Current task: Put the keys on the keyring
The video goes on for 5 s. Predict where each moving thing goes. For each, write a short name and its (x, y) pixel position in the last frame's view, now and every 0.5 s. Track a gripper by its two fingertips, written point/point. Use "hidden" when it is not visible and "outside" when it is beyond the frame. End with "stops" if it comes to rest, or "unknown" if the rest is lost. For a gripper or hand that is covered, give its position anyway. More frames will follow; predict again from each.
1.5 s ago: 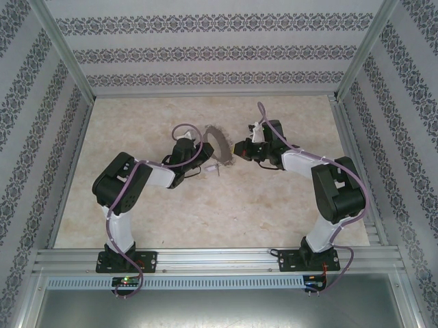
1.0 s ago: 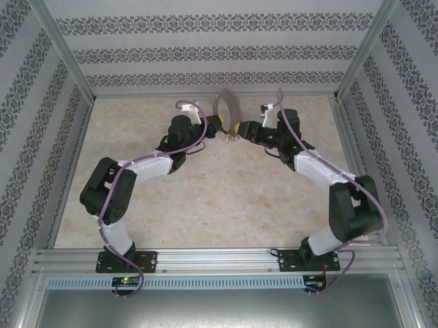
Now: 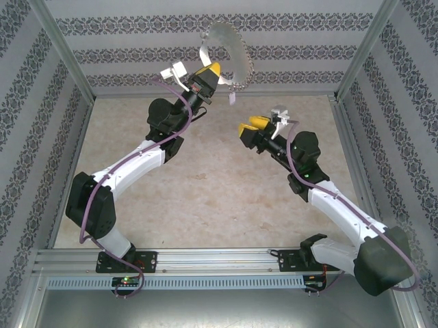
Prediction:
metal keyring plate with small rings: (227, 55) (230, 57) (234, 59) (237, 60) (228, 80) (237, 108) (248, 127) (238, 133) (231, 133) (219, 144) (233, 147)
key with lilac tag: (232, 98) (235, 99) (239, 101) (242, 102) (247, 111) (253, 113) (254, 114) (250, 118) (243, 123) (233, 135) (243, 134)
robot's left gripper: (217, 64)/(217, 64) (220, 65)/(220, 65) (227, 70)/(227, 70) (227, 72)/(227, 72) (225, 77)/(225, 77) (217, 92)/(222, 90) (196, 101)/(208, 99) (198, 87)/(214, 92) (204, 109)/(218, 112) (193, 104)/(207, 106) (189, 108)/(203, 109)
robot's right gripper: (240, 125)/(250, 119) (233, 109)/(243, 102) (233, 104)/(243, 95) (237, 99)/(237, 98) (242, 105)/(242, 104) (254, 99)/(254, 99) (250, 103)/(250, 103) (247, 108)/(247, 108) (238, 109)/(238, 109) (231, 140)/(231, 139) (245, 135)/(246, 135)

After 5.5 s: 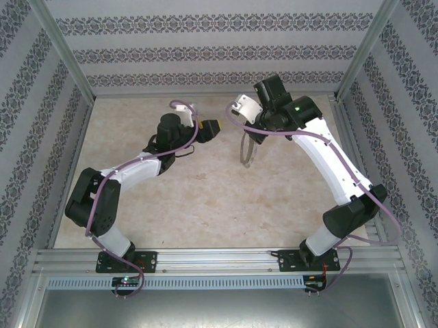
metal keyring plate with small rings: (249, 146) (242, 148) (237, 135) (241, 139) (245, 148) (237, 143) (239, 142) (241, 140) (243, 140) (245, 140) (248, 140)
key with lilac tag: (253, 133) (252, 126) (252, 120) (252, 124) (251, 125) (250, 125) (253, 126) (255, 127) (257, 129) (260, 130) (262, 132)
robot's left gripper: (211, 122)/(220, 123) (222, 110)/(228, 116) (233, 115)/(234, 123) (238, 118)/(237, 126) (239, 118)/(237, 126) (241, 124)/(239, 129) (242, 124)/(242, 125) (245, 122)/(245, 122) (244, 113)/(244, 113) (241, 108)/(241, 108) (239, 115)/(239, 121)
robot's right gripper: (249, 128)/(250, 127) (251, 125)/(252, 125) (250, 124)/(250, 123) (249, 125)/(249, 124) (246, 126)/(247, 125) (245, 125)/(245, 124) (246, 126)/(246, 125) (250, 128)/(251, 127) (249, 135)/(250, 133) (251, 138)/(252, 138) (255, 128)/(255, 128)

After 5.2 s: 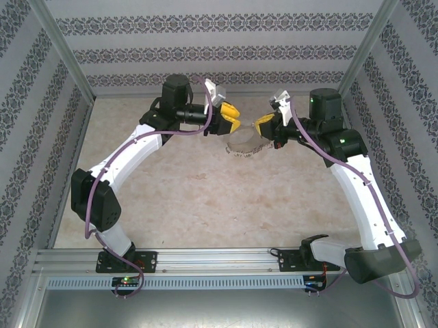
metal keyring plate with small rings: (248, 140) (249, 143) (250, 142) (253, 143) (256, 142) (258, 136) (258, 139) (259, 142) (256, 142) stops
key with lilac tag: (264, 133) (263, 133) (263, 133) (267, 130) (270, 128) (271, 127) (271, 128) (270, 130) (268, 130) stops
robot's left gripper: (239, 116)/(240, 124) (247, 120)/(248, 132) (242, 119)/(245, 130) (244, 122)/(245, 132) (255, 151)/(251, 160) (243, 126)/(243, 137) (252, 126)/(251, 136) (255, 126)/(255, 136) (255, 123)/(255, 134) (255, 123)/(256, 129) (256, 125)/(256, 125)
robot's right gripper: (256, 124)/(257, 124) (255, 125)/(255, 125) (255, 126)/(255, 125) (259, 124)/(259, 123) (264, 119)/(264, 119) (266, 119)/(267, 118) (264, 120)/(265, 120) (262, 122)/(262, 122) (260, 124)/(261, 123) stops

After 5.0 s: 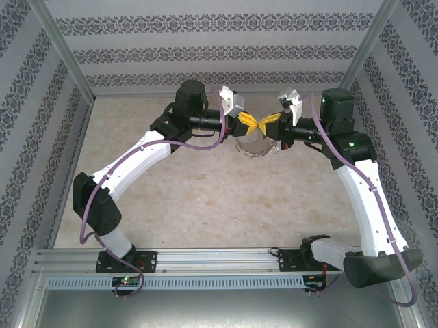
metal keyring plate with small rings: (255, 140) (255, 140) (255, 141) (254, 140) (253, 137) (253, 135) (253, 136) (247, 141) (246, 140) (250, 139) (250, 139)
key with lilac tag: (266, 131) (265, 131) (264, 131) (262, 132) (260, 131) (258, 131) (259, 132) (261, 135) (258, 135) (256, 133) (255, 132)
robot's left gripper: (256, 125)/(256, 125) (253, 120)/(253, 120) (252, 113)/(252, 113) (257, 121)/(258, 121) (257, 120)/(257, 120) (256, 120)/(256, 121) (255, 121)/(256, 121) (254, 124)/(254, 124) (254, 123)/(254, 124) (254, 122)/(254, 123) (251, 119)/(251, 119)
robot's right gripper: (259, 125)/(260, 124) (270, 128)/(276, 121) (271, 123)/(276, 122) (267, 116)/(272, 115) (259, 117)/(262, 115) (260, 119)/(263, 117) (261, 121)/(262, 121) (267, 121)/(267, 121) (266, 121)/(266, 121) (259, 123)/(259, 123) (249, 121)/(250, 120)

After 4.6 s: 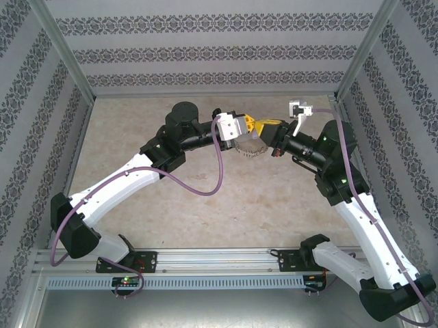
metal keyring plate with small rings: (251, 139) (250, 139) (250, 137) (247, 133) (242, 131) (239, 135) stops
key with lilac tag: (255, 133) (255, 132) (255, 131) (253, 127) (245, 124) (241, 128) (242, 131) (243, 129) stops
robot's left gripper: (254, 122)/(254, 123) (251, 119)/(251, 119) (254, 122)/(254, 122) (252, 118)/(252, 118) (240, 114)/(240, 114) (241, 117)/(241, 117) (243, 119)/(243, 120) (242, 120)/(242, 120) (243, 118)/(243, 120) (227, 98)/(229, 107) (243, 116)/(242, 127)
robot's right gripper: (256, 124)/(256, 124) (249, 121)/(249, 120) (276, 124)/(284, 118) (269, 142)/(277, 137) (275, 122)/(281, 116) (262, 116)/(264, 110) (252, 123)/(252, 117) (247, 121)/(247, 117) (246, 118)/(246, 118) (250, 117)/(250, 116) (250, 116)/(250, 116)

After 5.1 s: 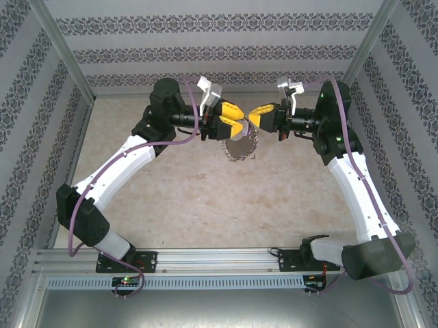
metal keyring plate with small rings: (240, 138) (240, 139) (245, 136) (249, 133) (256, 131) (240, 120) (241, 120) (238, 118) (236, 109) (235, 118) (235, 113)
key with lilac tag: (245, 127) (244, 128) (245, 125) (246, 122) (248, 120) (244, 118) (239, 107) (240, 105) (240, 104) stops
robot's left gripper: (243, 116)/(242, 127) (246, 119)/(246, 122) (247, 117)/(247, 117) (246, 114)/(246, 114) (249, 111)/(249, 111) (244, 110)/(244, 110) (238, 98)/(238, 98) (238, 97)/(238, 97) stops
robot's right gripper: (250, 116)/(250, 116) (249, 117)/(249, 117) (254, 115)/(254, 115) (256, 114)/(256, 114) (254, 115)/(254, 115) (256, 116)/(257, 114) (256, 120)/(261, 120) (237, 121)/(242, 121) (240, 115)/(246, 117) (240, 106)/(245, 108) (240, 105)/(241, 105)

